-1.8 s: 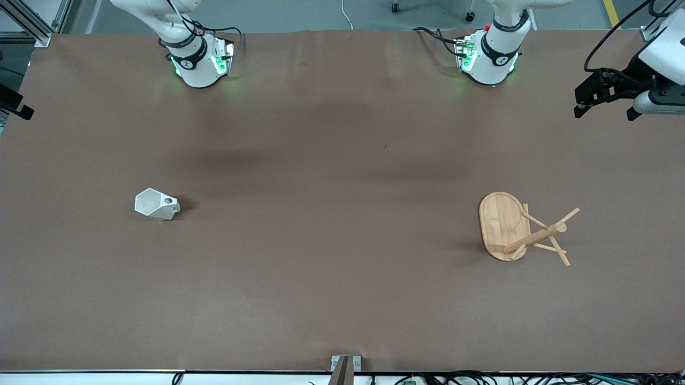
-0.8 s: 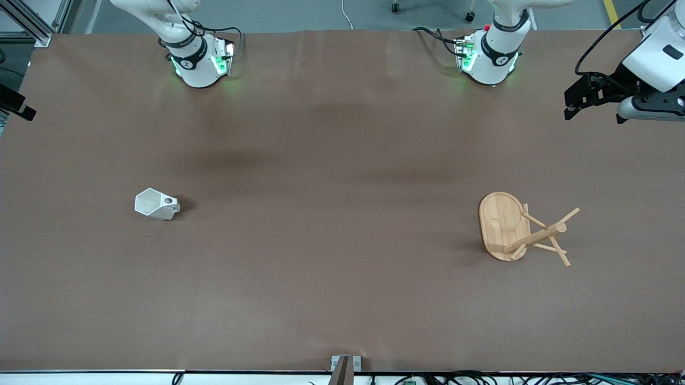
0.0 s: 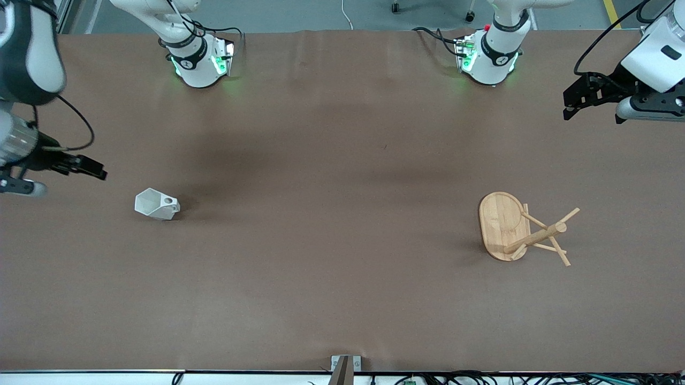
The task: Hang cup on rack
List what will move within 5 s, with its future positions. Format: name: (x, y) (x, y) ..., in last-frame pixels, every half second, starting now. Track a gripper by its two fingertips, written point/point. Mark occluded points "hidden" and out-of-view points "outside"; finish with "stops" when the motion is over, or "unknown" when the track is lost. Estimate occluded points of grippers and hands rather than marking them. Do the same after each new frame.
white faceted cup: (156, 203) (156, 203) (156, 203) (156, 203) (155, 204) (151, 202) (141, 195) (201, 184) (268, 167) (305, 152) (326, 144)
robot's left gripper: (567, 117)/(615, 120) (566, 116)/(614, 119) (561, 117)/(609, 120) (559, 116)/(606, 120) (558, 115)/(606, 120) (559, 115)/(606, 119) (559, 115)/(607, 119) (558, 115)/(606, 119) (544, 112)/(592, 118) (438, 85)/(477, 105) (379, 74)/(401, 107)
robot's right gripper: (68, 170)/(101, 174) (110, 194)/(140, 194) (120, 204)/(148, 204) (127, 205)/(149, 205) (140, 205)/(145, 205) (141, 203)/(143, 203) (127, 195)/(129, 195) (194, 185)/(195, 185) (264, 169)/(265, 169) (311, 150)/(311, 150) (323, 145)/(324, 144)

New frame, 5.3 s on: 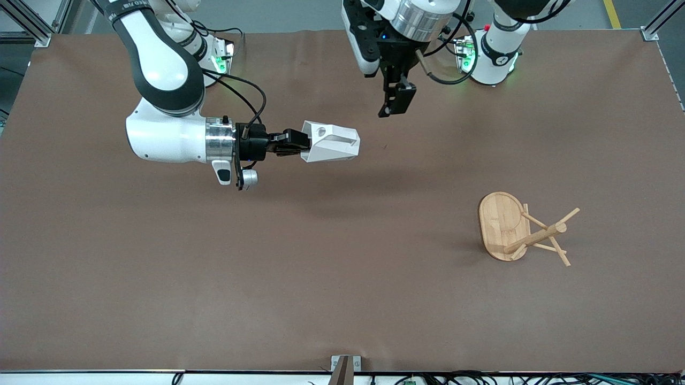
white faceted cup: (330, 142) (330, 142) (332, 142) (334, 140) (336, 138) (337, 137) (337, 137) (337, 137) (337, 140) (336, 147) (358, 158)
robot's left gripper: (369, 79)/(382, 116) (363, 96)/(371, 134) (354, 108)/(361, 146) (349, 113)/(354, 151) (348, 118)/(351, 156) (348, 120)/(349, 155) (348, 126)/(348, 155) (348, 126)/(349, 155) (346, 125)/(349, 155) (343, 127)/(354, 155) (346, 127)/(364, 153)
robot's right gripper: (325, 145)/(325, 144) (325, 145)/(326, 144) (326, 144)/(326, 144) (330, 143)/(331, 142) (332, 142)/(332, 141) (332, 141)/(333, 140) (332, 141)/(333, 140) (328, 141)/(335, 134) (293, 157)/(307, 143) (181, 180)/(203, 170) (89, 186)/(119, 183)

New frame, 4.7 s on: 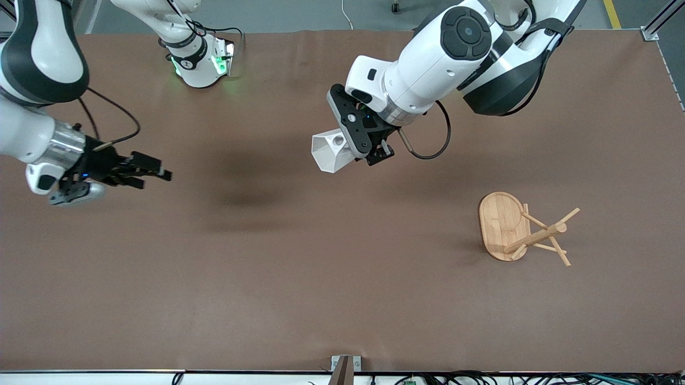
white faceted cup: (336, 150) (372, 164) (408, 177) (445, 189) (466, 198) (481, 206) (491, 210) (500, 214) (508, 217) (514, 220) (521, 226)
robot's left gripper: (344, 129)/(358, 157) (352, 129)/(372, 153) (373, 143)/(397, 163) (439, 163)/(465, 178) (462, 175)/(485, 189) (478, 183)/(500, 199) (493, 187)/(515, 202) (499, 192)/(522, 207) (502, 196)/(525, 210) (506, 198)/(529, 211) (511, 203)/(534, 215)
robot's right gripper: (144, 184)/(170, 177) (68, 183)/(101, 181) (48, 141)/(84, 143) (6, 109)/(45, 115) outside/(22, 113) outside/(29, 118) outside/(22, 122) stops

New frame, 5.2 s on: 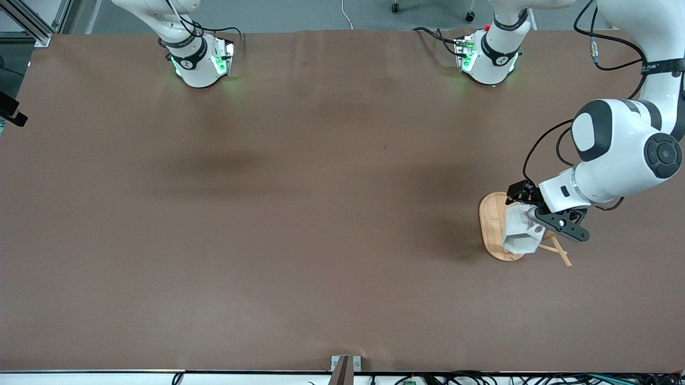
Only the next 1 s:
robot's left gripper: (510, 202)/(539, 217) (516, 186)/(552, 197) (538, 153)/(582, 157)

